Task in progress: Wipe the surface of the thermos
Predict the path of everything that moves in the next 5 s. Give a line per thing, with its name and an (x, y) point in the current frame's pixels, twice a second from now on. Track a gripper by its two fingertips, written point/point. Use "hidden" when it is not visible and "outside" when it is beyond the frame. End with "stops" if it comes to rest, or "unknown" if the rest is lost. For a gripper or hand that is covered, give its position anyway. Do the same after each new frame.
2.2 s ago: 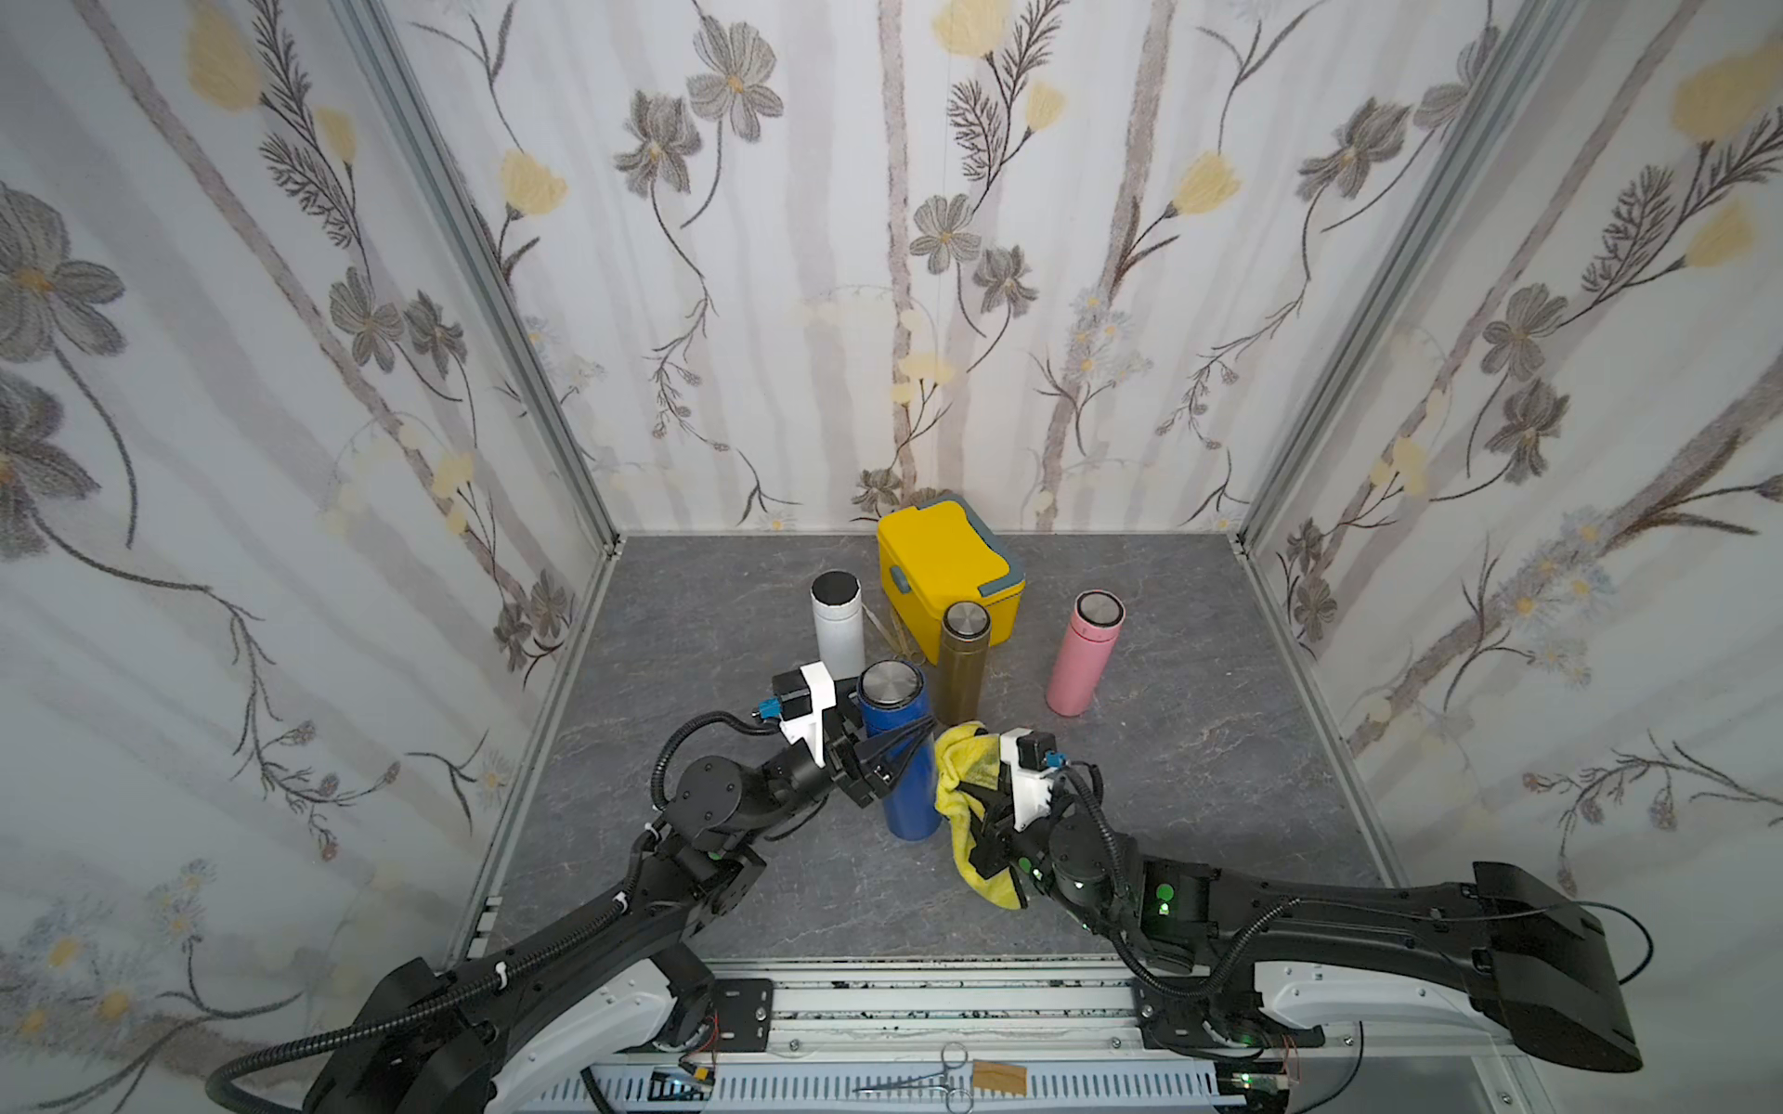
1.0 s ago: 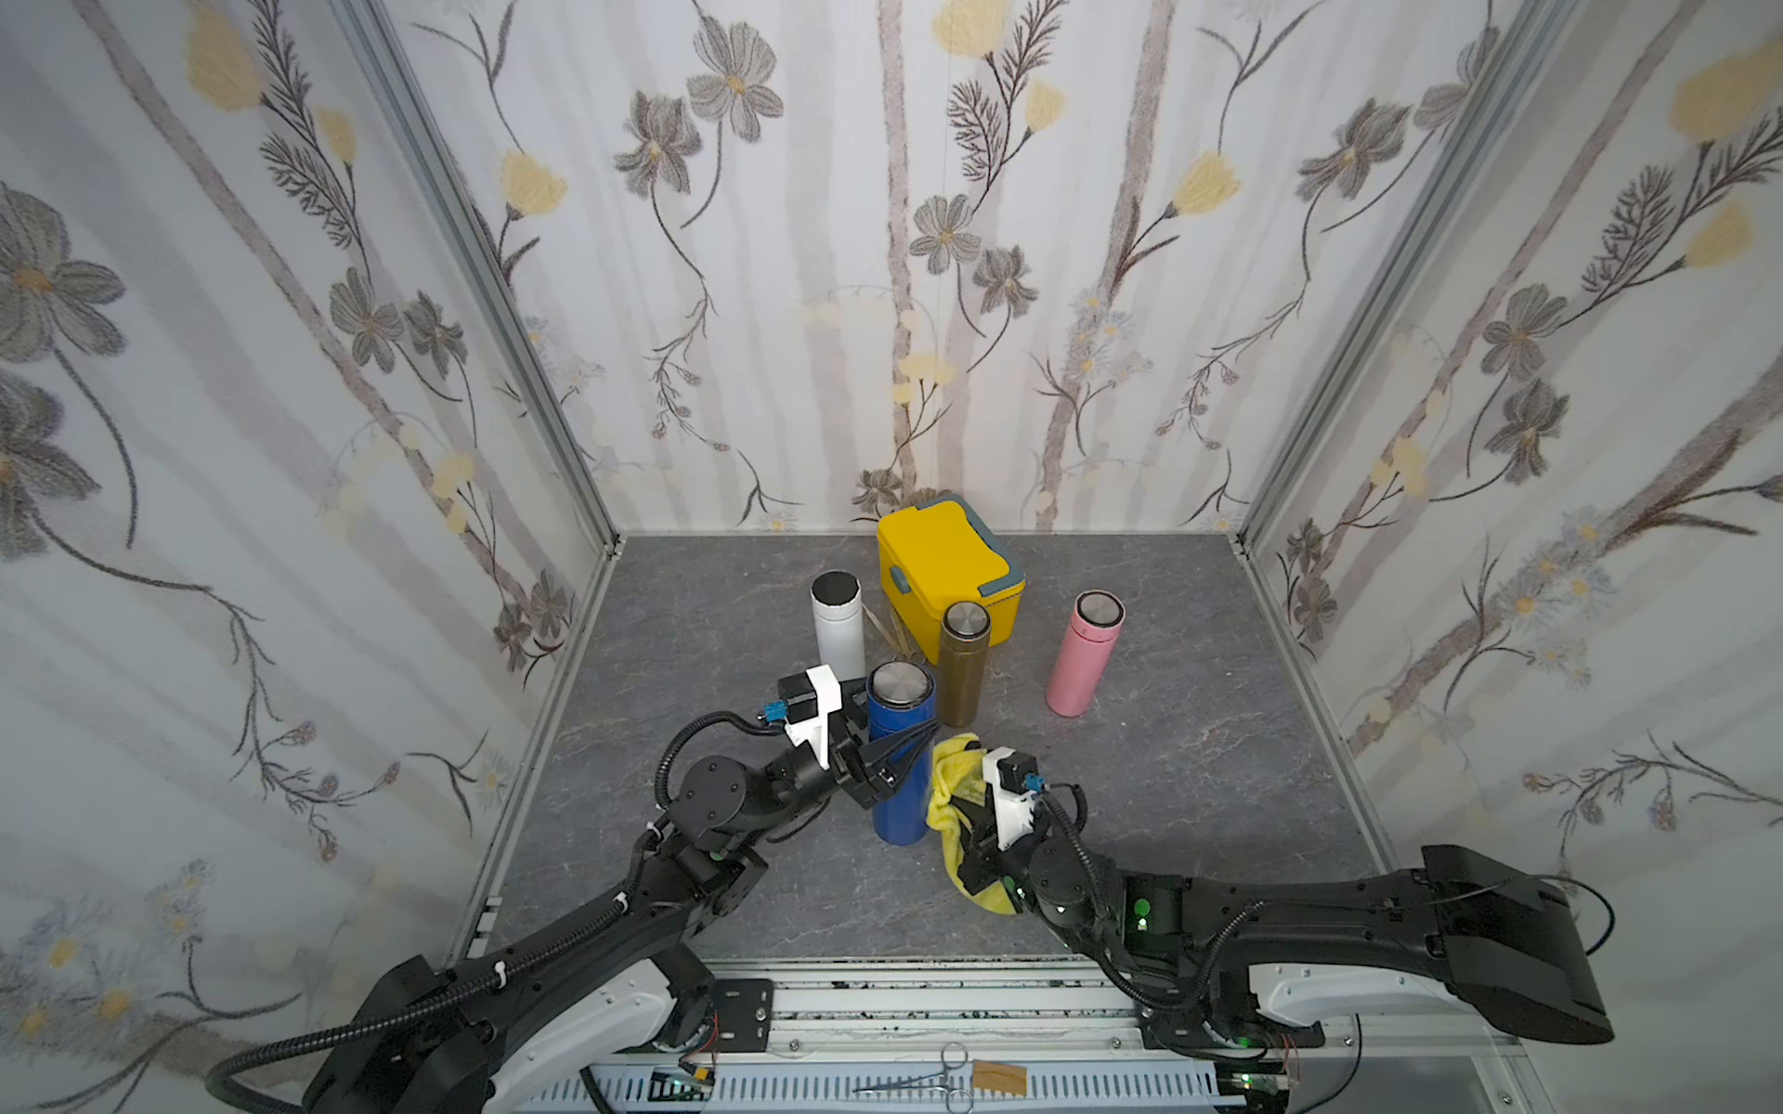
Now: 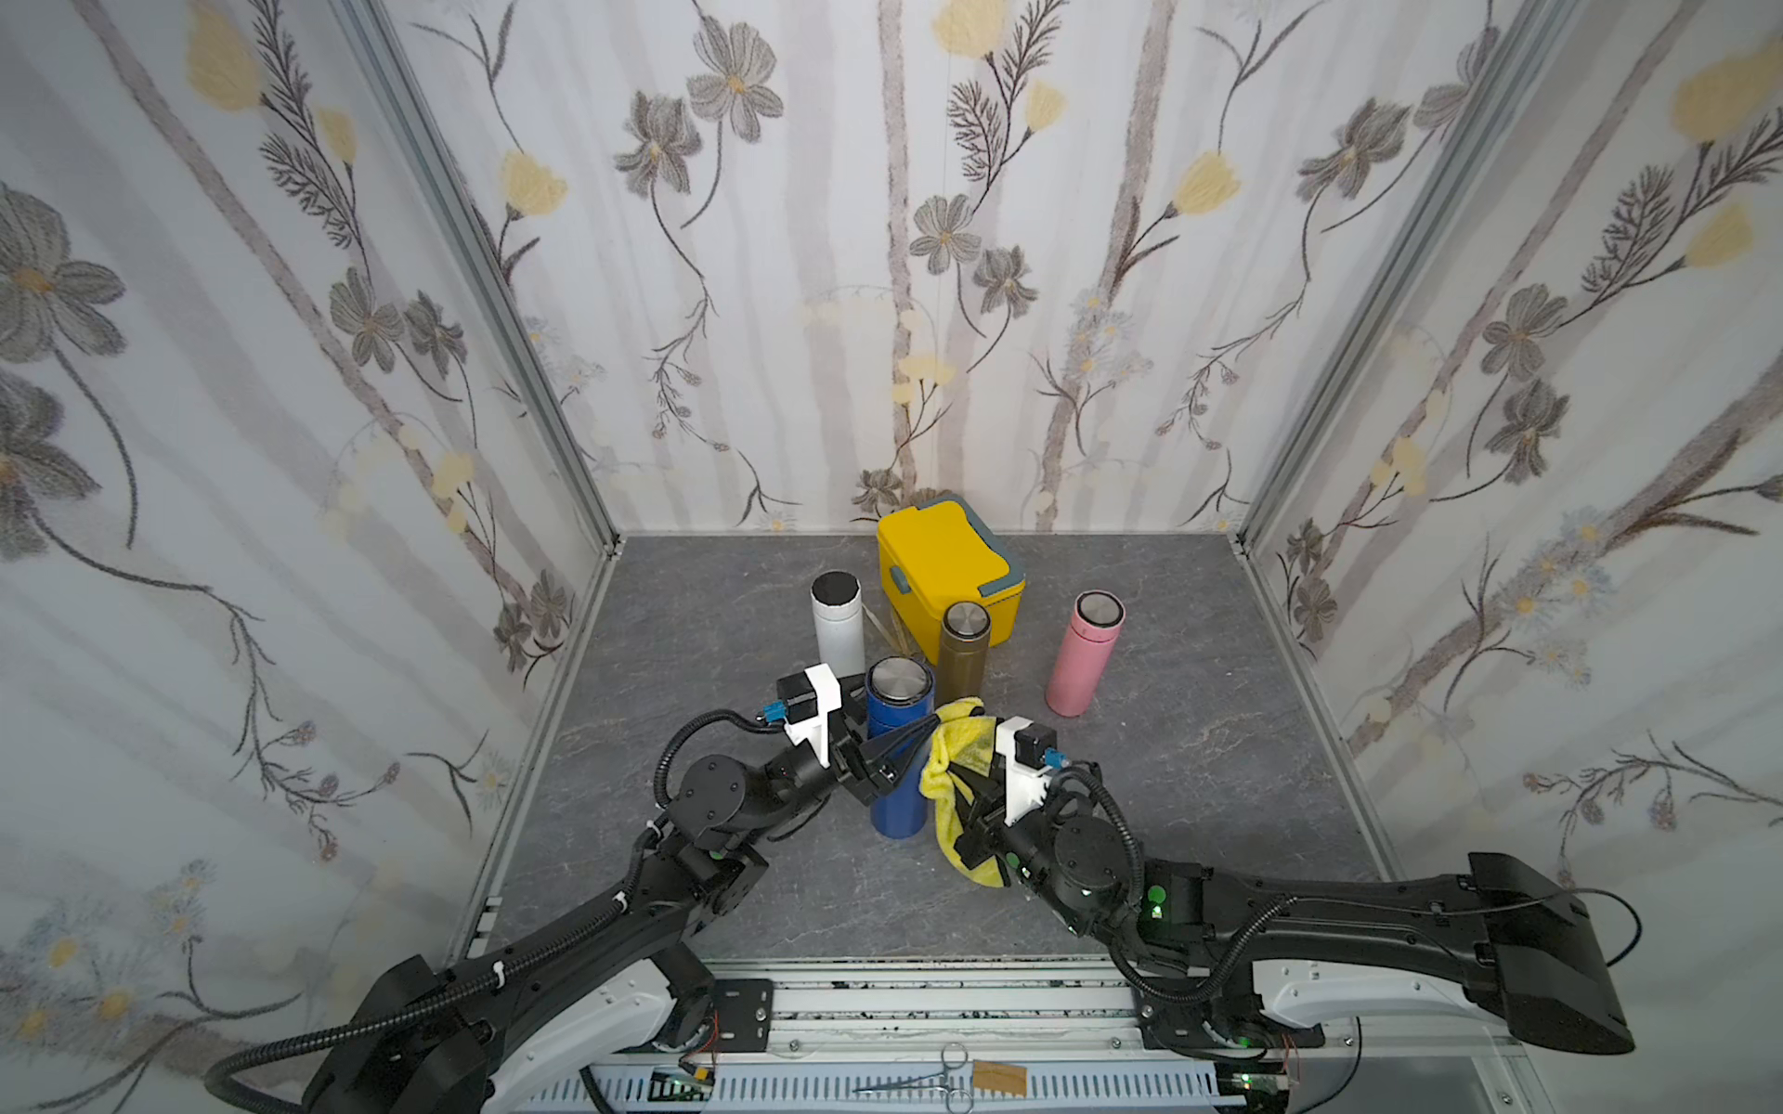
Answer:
blue thermos: (900, 746) (902, 750) (903, 751) (906, 754) (911, 761) (913, 764) (916, 767) (918, 772) (923, 778) stops
yellow and grey cloth: (967, 791) (970, 800) (972, 798) (976, 787) (983, 771) (982, 761) (981, 750) (977, 768) (977, 804) (978, 820) (977, 822)
robot's left gripper: (908, 674)/(935, 717) (914, 680)/(941, 724) (916, 683)/(942, 727) (918, 684)/(943, 730) (924, 691)/(948, 740) (928, 698)/(950, 750) (932, 702)/(952, 755) (940, 710)/(958, 765) (946, 716)/(962, 772) (947, 719)/(963, 777) (958, 734)/(971, 794)
robot's right gripper: (938, 762)/(942, 760) (939, 779)/(944, 776) (950, 797)/(955, 794) (951, 794)/(955, 792) (951, 745)/(954, 743) (954, 736)/(958, 734) (945, 768)/(949, 766) (946, 783)/(949, 781) (939, 742)/(943, 740) (940, 735)/(943, 733) (935, 762)/(938, 760)

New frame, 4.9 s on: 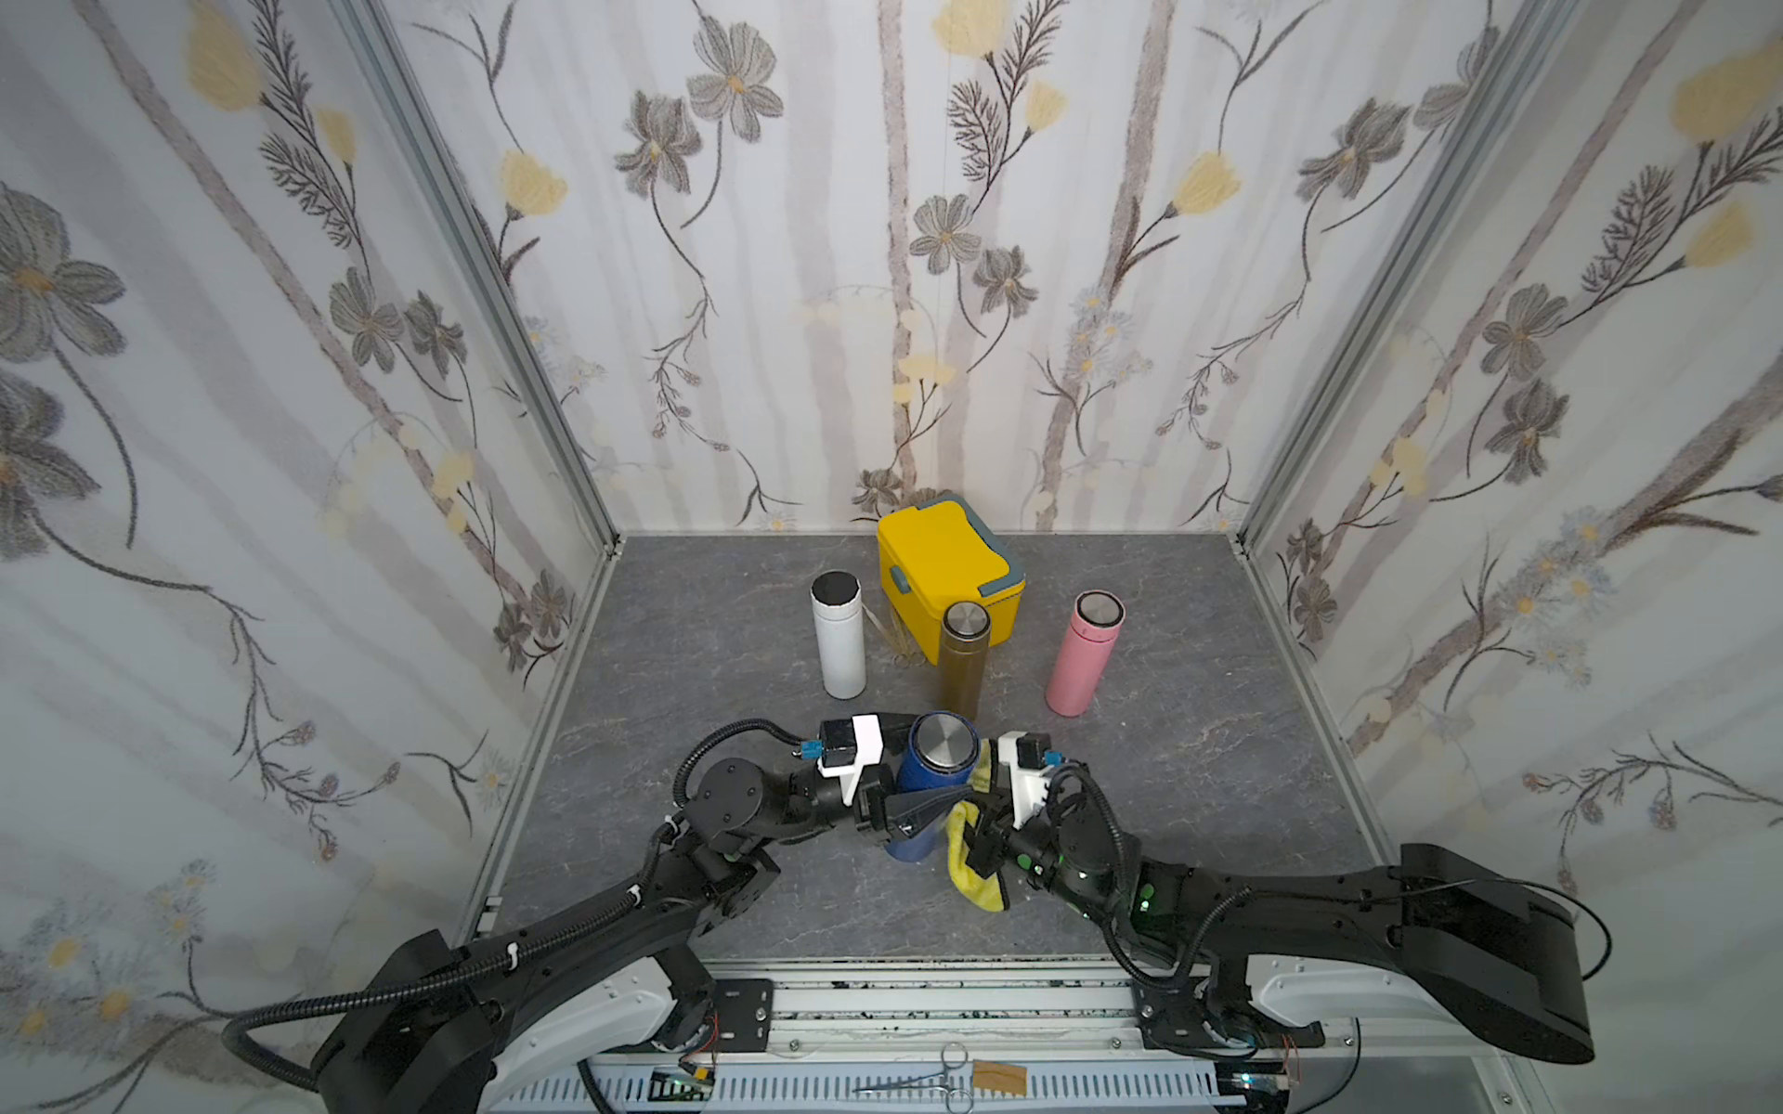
blue thermos: (928, 785) (942, 797) (945, 806) (948, 820) (953, 839) (951, 854) (950, 869) (954, 867) (943, 835) (921, 782) (900, 730)
yellow and grey cloth: (978, 822) (975, 822) (964, 771) (962, 775) (969, 821) (955, 809) (942, 797) (954, 814) (960, 815) (964, 803) (967, 791)
robot's left gripper: (954, 726)/(969, 784) (964, 755)/(974, 818) (965, 774)/(972, 840) (967, 785)/(972, 852) (974, 805)/(973, 873) (980, 823)/(974, 891) (982, 847)/(971, 915) (984, 854)/(973, 922) (957, 757)/(974, 820) (914, 681)/(950, 721) (888, 657)/(937, 673)

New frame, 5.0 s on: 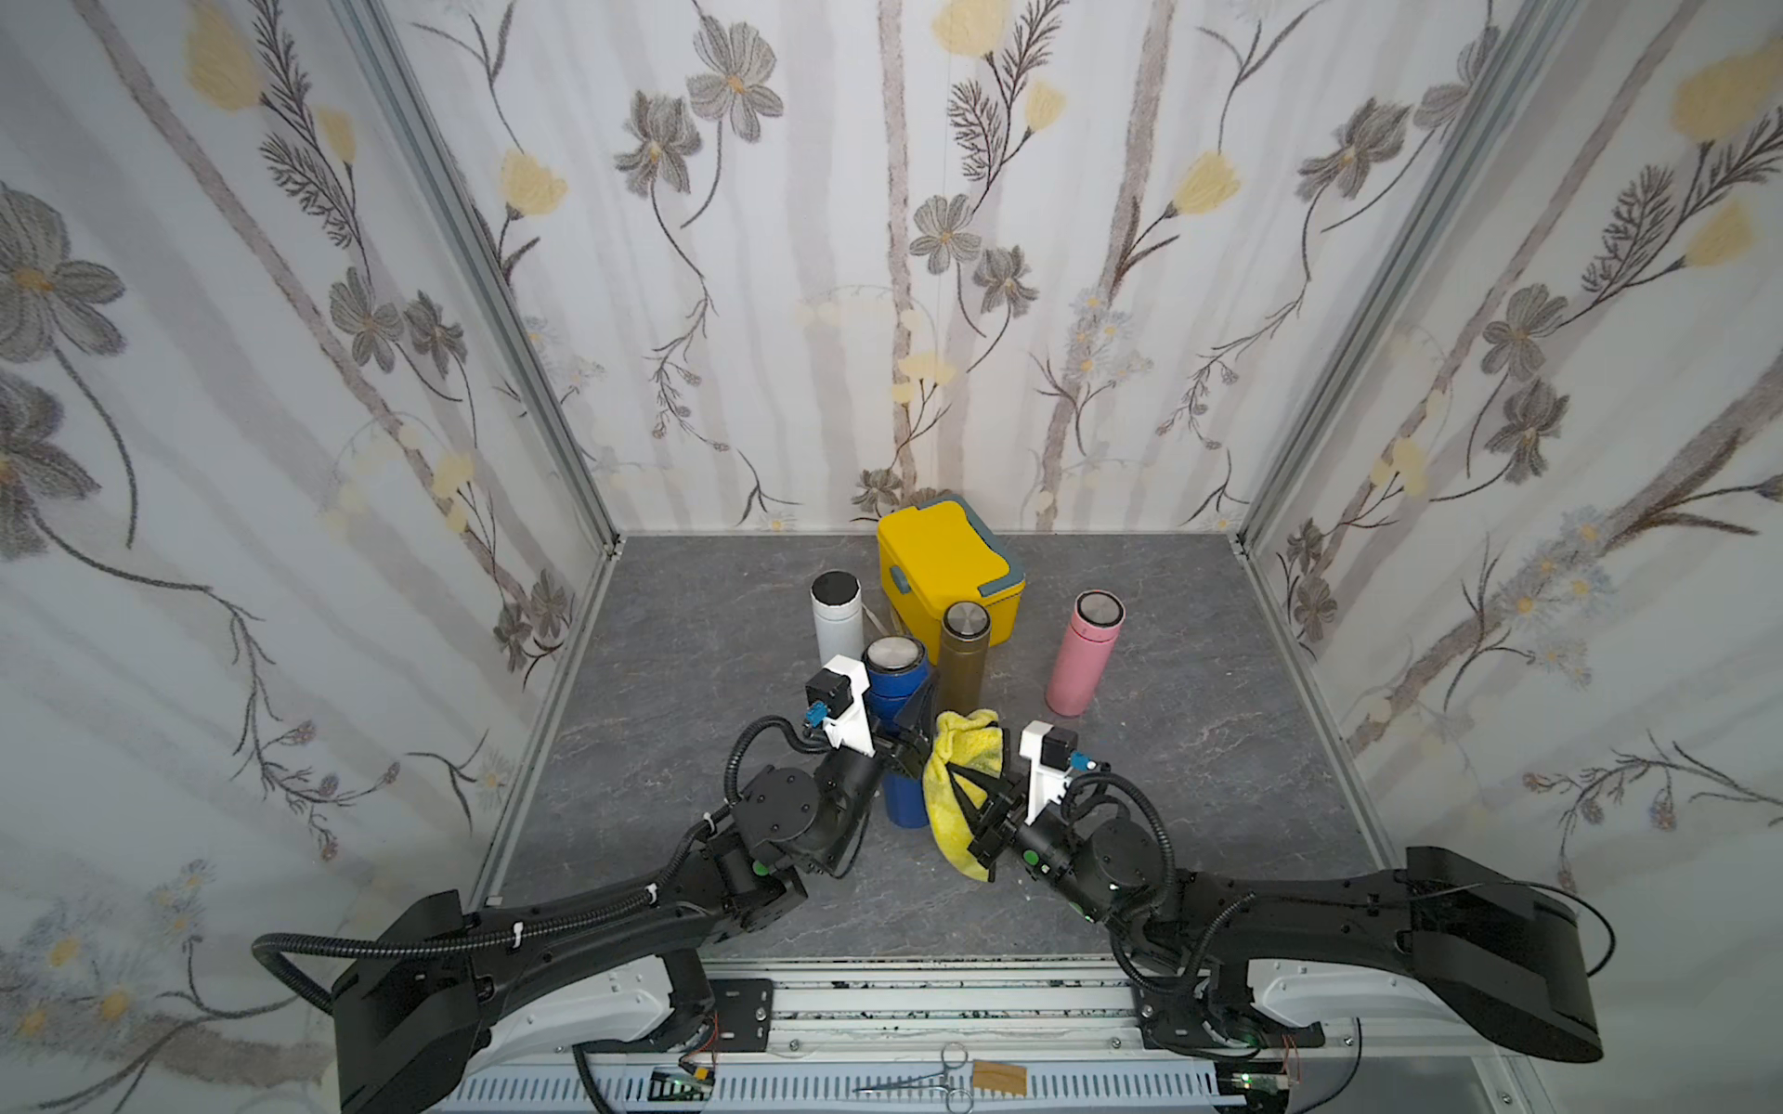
blue thermos: (900, 730) (891, 712) (887, 699) (890, 693) (894, 686) (891, 688) (889, 691) (889, 695) (900, 703) (915, 721) (922, 744)
yellow and grey cloth: (967, 791) (956, 800) (950, 805) (950, 805) (950, 805) (939, 801) (931, 797) (949, 797) (975, 803) (981, 811) (991, 796)
robot's left gripper: (888, 657)/(937, 674) (855, 655)/(908, 646) (856, 657)/(905, 639) (841, 661)/(884, 635) (830, 670)/(870, 640) (828, 672)/(868, 642) (824, 673)/(863, 643) (821, 677)/(861, 648) (879, 663)/(928, 671) (914, 684)/(956, 720) (923, 697)/(962, 742)
robot's right gripper: (940, 769)/(943, 766) (925, 732)/(929, 730) (878, 769)/(881, 766) (896, 781)/(900, 778) (931, 768)/(936, 766) (877, 747)/(883, 745) (875, 730)/(881, 730) (937, 766)/(942, 766) (966, 753)/(970, 751) (968, 768)/(972, 766) (974, 794)/(978, 792)

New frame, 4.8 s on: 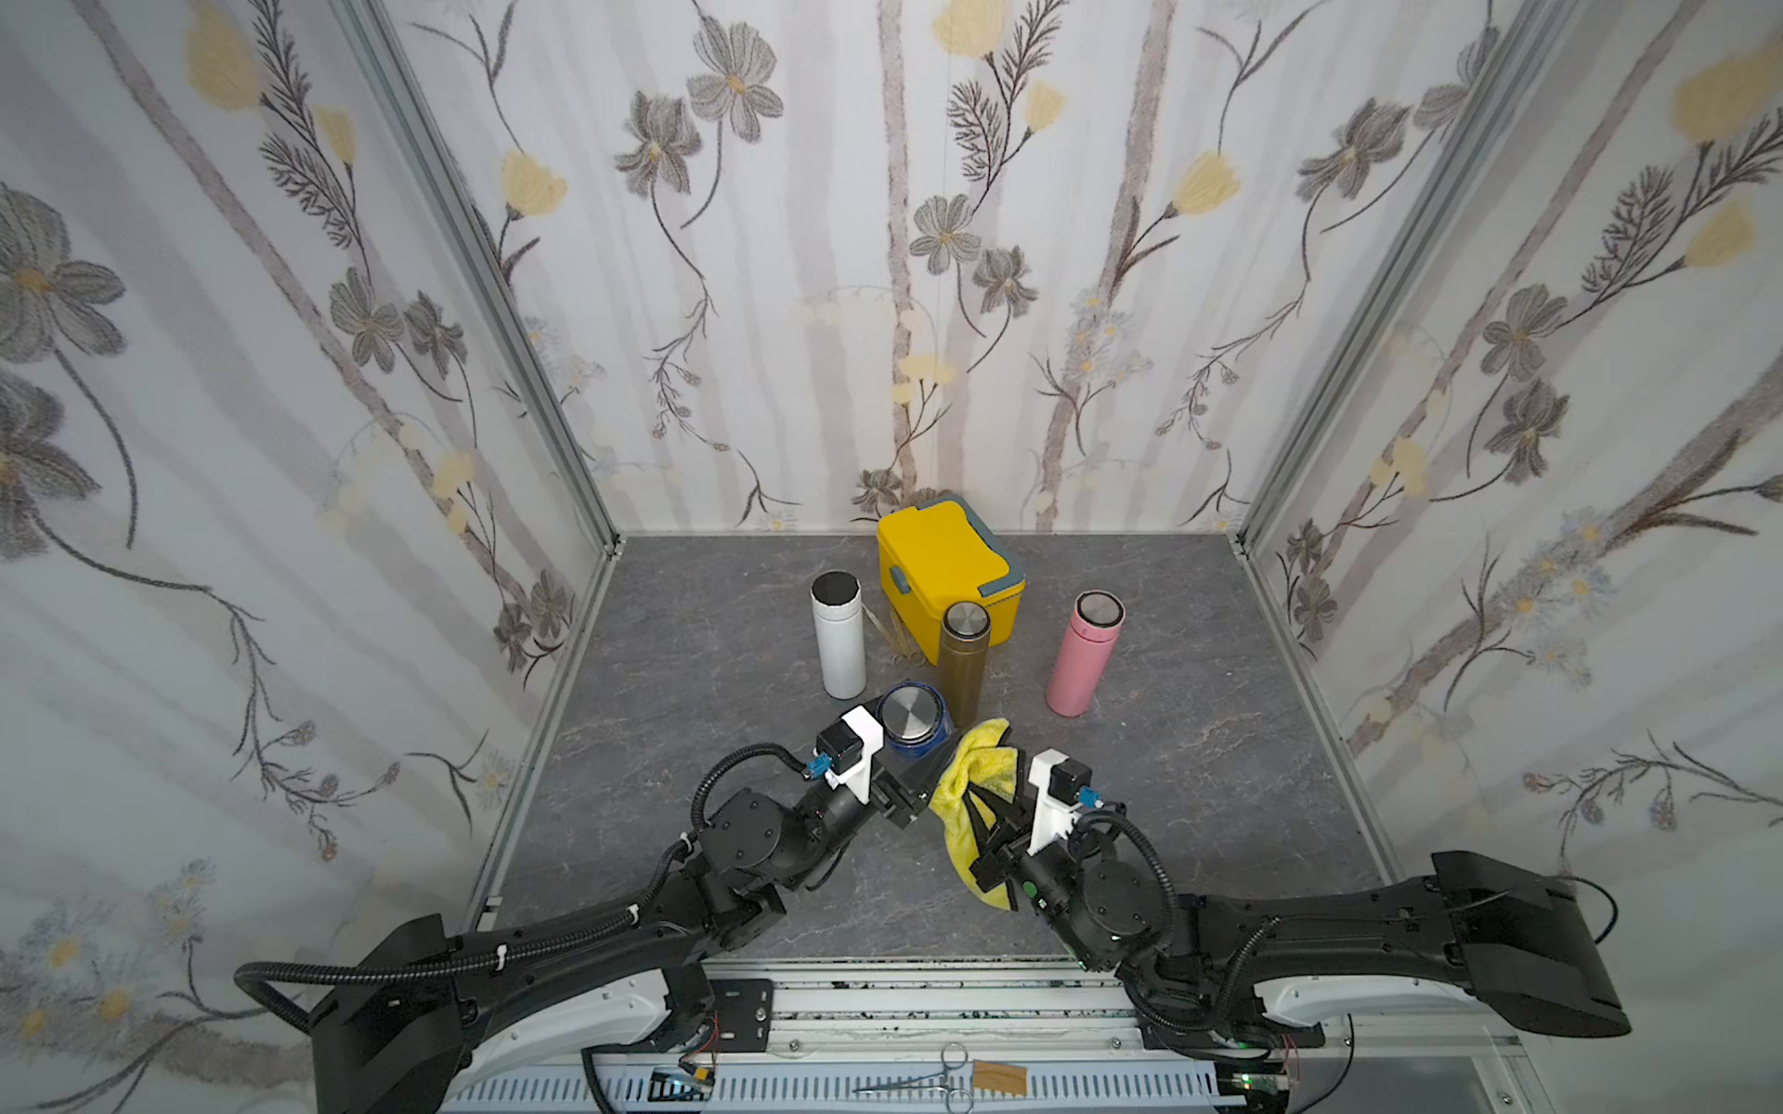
blue thermos: (917, 730) (928, 760) (941, 781) (946, 789) (943, 783) (942, 782) (938, 784) (923, 765) (887, 730) (869, 718) (873, 722)
yellow and grey cloth: (981, 808) (1003, 783) (982, 795) (974, 792) (971, 782) (977, 777) (943, 784) (974, 782) (998, 810) (981, 828) (983, 809)
robot's left gripper: (918, 692)/(959, 732) (934, 712)/(969, 763) (956, 743)/(982, 796) (959, 756)/(981, 810) (950, 745)/(976, 797) (950, 749)/(975, 801) (950, 751)/(974, 803) (945, 745)/(972, 796) (843, 670)/(885, 697) (814, 662)/(846, 670) (821, 655)/(854, 664)
robot's right gripper: (961, 780)/(965, 778) (996, 748)/(1000, 746) (925, 792)/(929, 788) (946, 763)/(950, 760) (949, 760)/(953, 757) (955, 751)/(959, 749) (951, 746)/(955, 744) (935, 758)/(939, 755) (998, 785)/(1002, 784) (949, 802)/(952, 800) (923, 808)/(927, 805)

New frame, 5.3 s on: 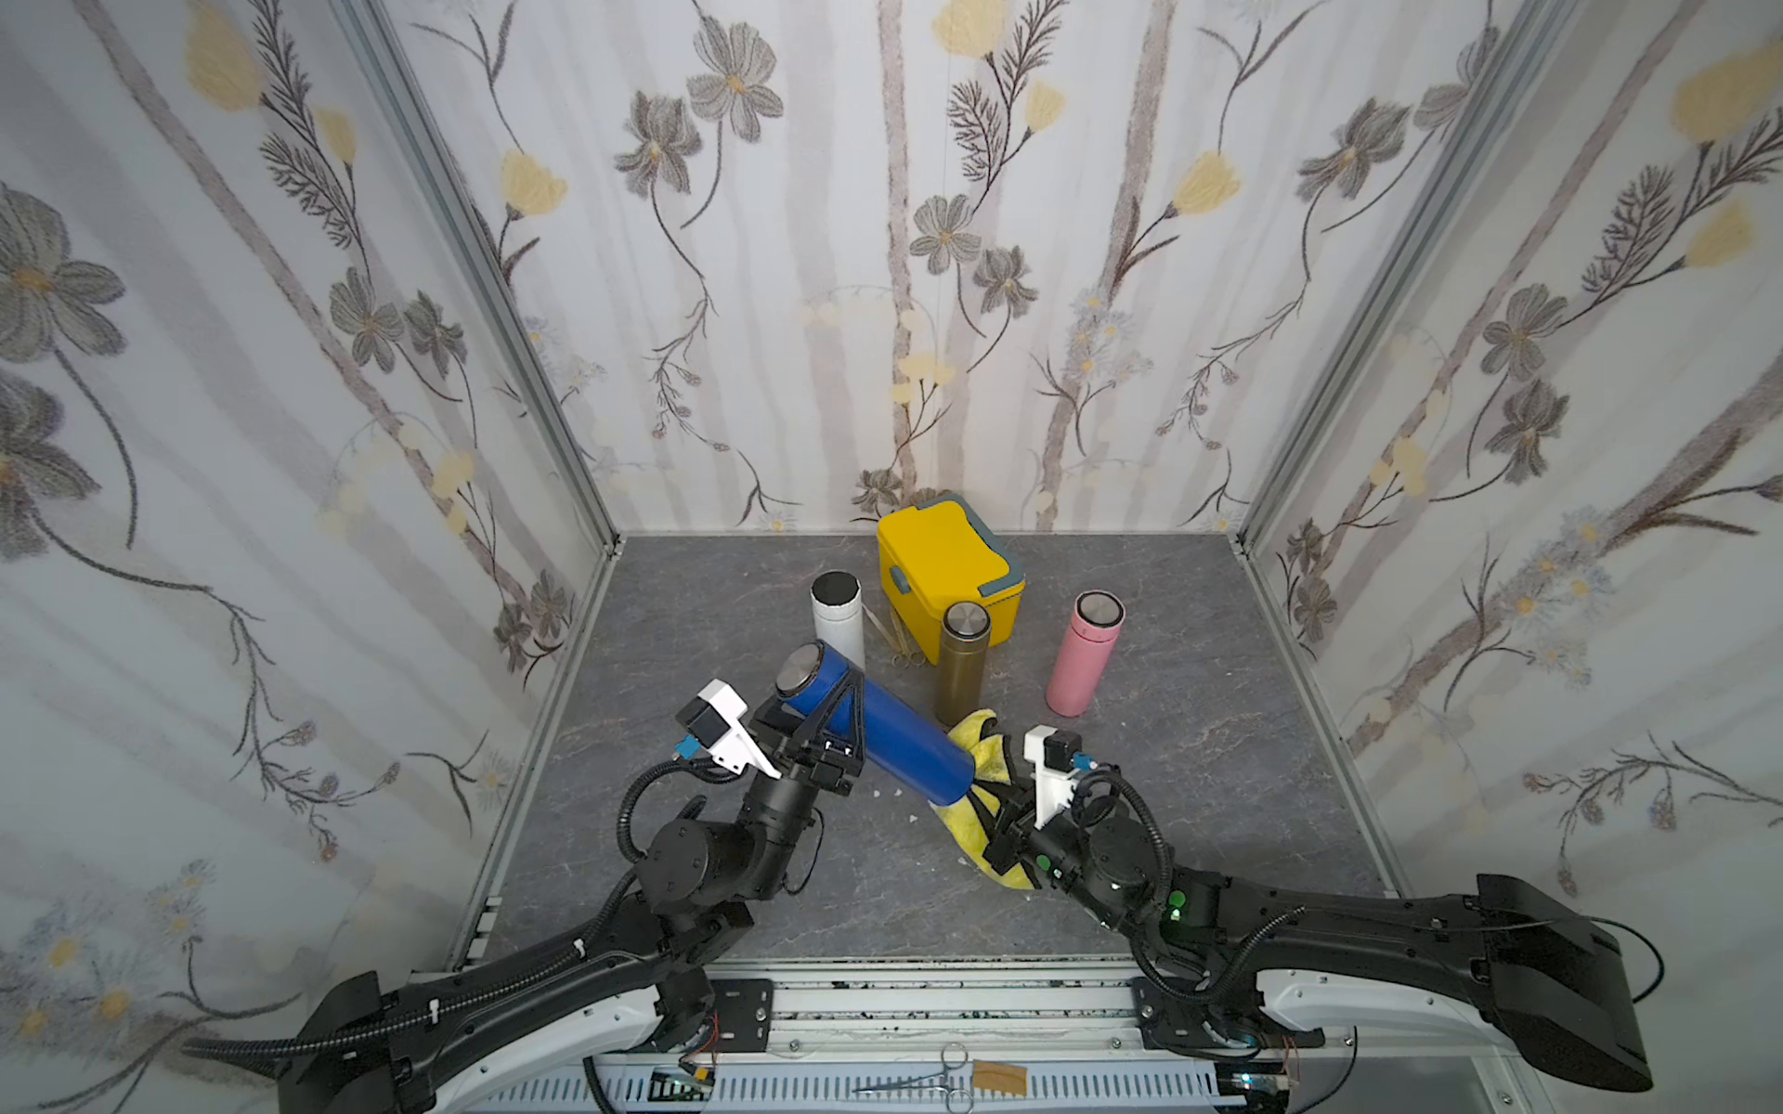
blue thermos: (875, 724) (845, 748) (839, 758) (828, 754) (813, 740) (781, 714) (751, 671) (753, 637) (761, 618) stops
yellow and grey cloth: (984, 799) (943, 851) (940, 841) (946, 833) (958, 826) (996, 827) (1036, 841) (1036, 851) (1028, 855) (1005, 853) (938, 836)
robot's left gripper: (824, 662)/(856, 673) (794, 687)/(827, 711) (797, 702)/(828, 740) (797, 708)/(828, 747) (789, 705)/(821, 742) (739, 660)/(793, 663) (688, 624)/(738, 612) (725, 588)/(767, 579) (731, 556)/(772, 549) (732, 561)/(788, 557) (710, 581)/(782, 572)
robot's right gripper: (959, 775)/(963, 773) (921, 827)/(924, 824) (913, 825)/(915, 823) (903, 830)/(905, 827) (901, 834)/(903, 832) (988, 782)/(991, 780) (1022, 809)/(1026, 808) (1018, 818)/(1022, 817) (1009, 826)/(1013, 825) (991, 832)/(995, 831) (946, 825)/(950, 822)

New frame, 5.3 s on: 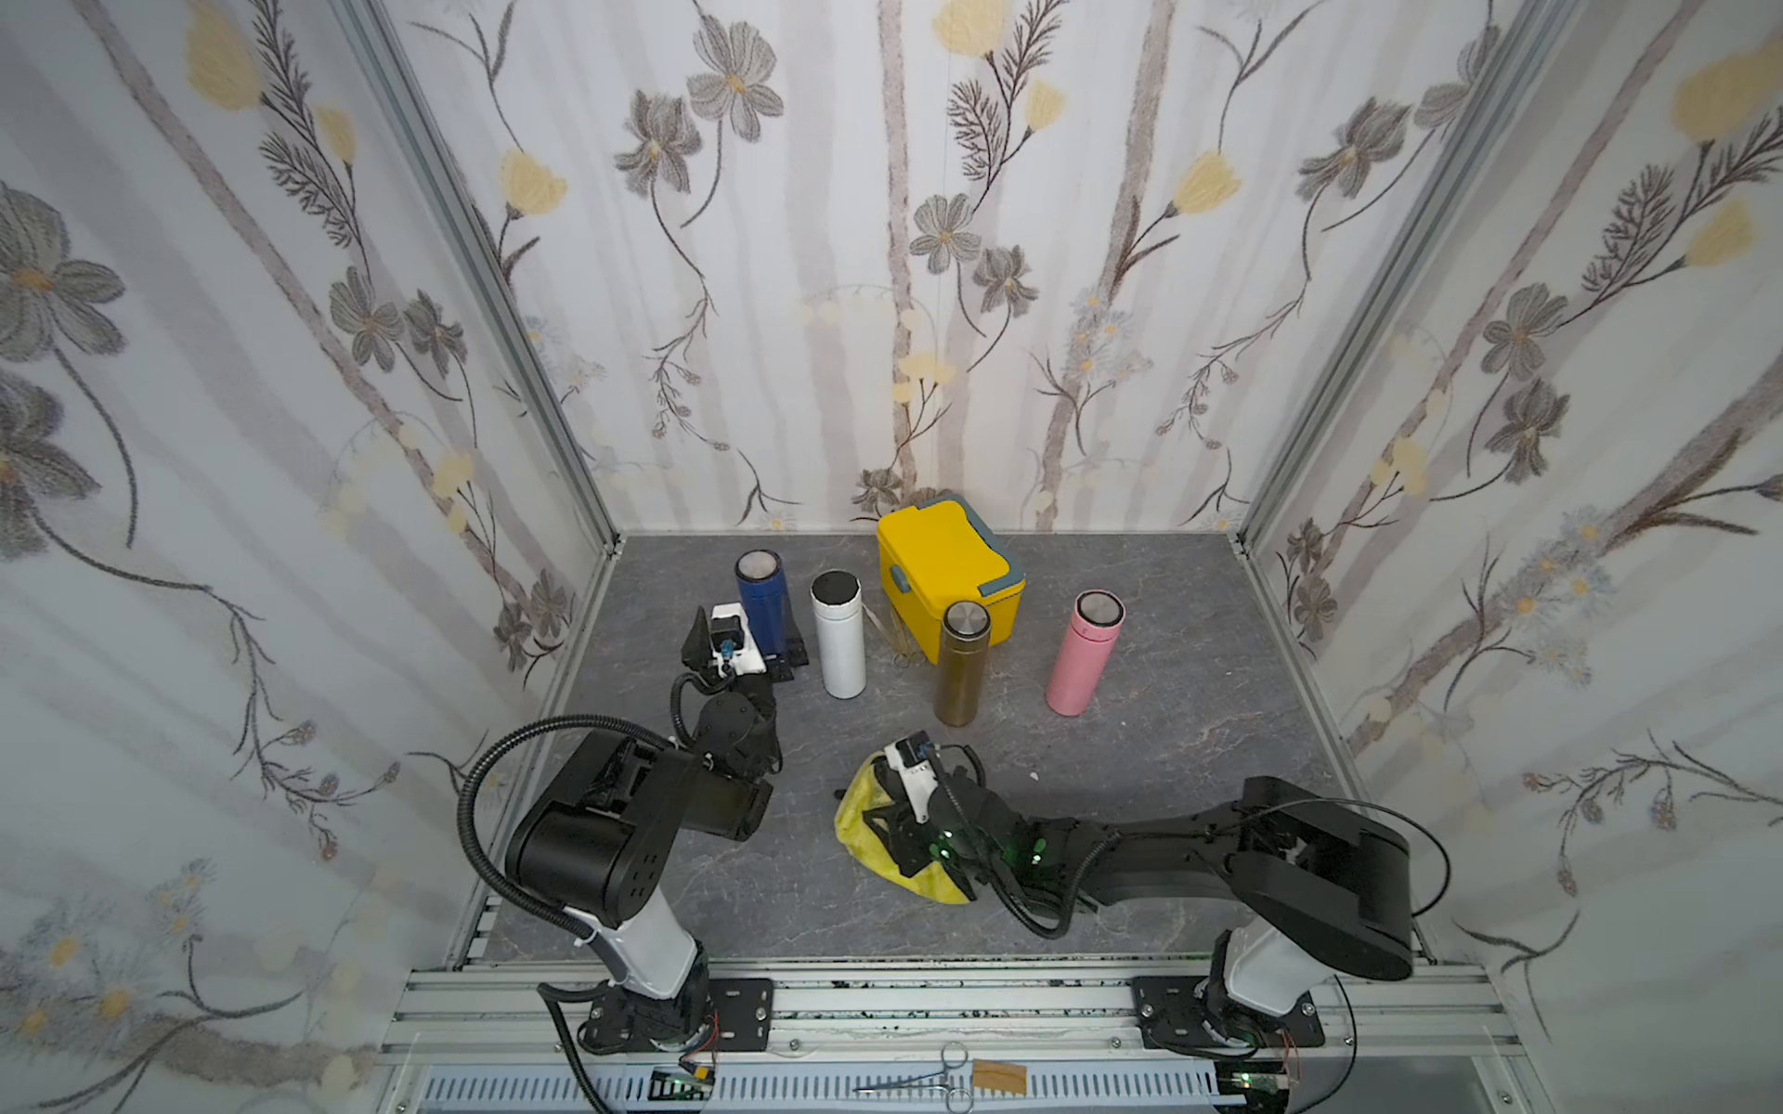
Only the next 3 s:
robot's left gripper: (706, 609)/(781, 599) (647, 655)/(727, 632) (656, 705)/(732, 685) (648, 704)/(722, 679) (652, 690)/(726, 669) stops
robot's right gripper: (864, 816)/(884, 803) (852, 785)/(910, 748) (994, 728)/(1061, 712) (1159, 707)/(1238, 726) (1172, 678)/(1248, 698) (1168, 674)/(1242, 689) (1165, 673)/(1238, 687)

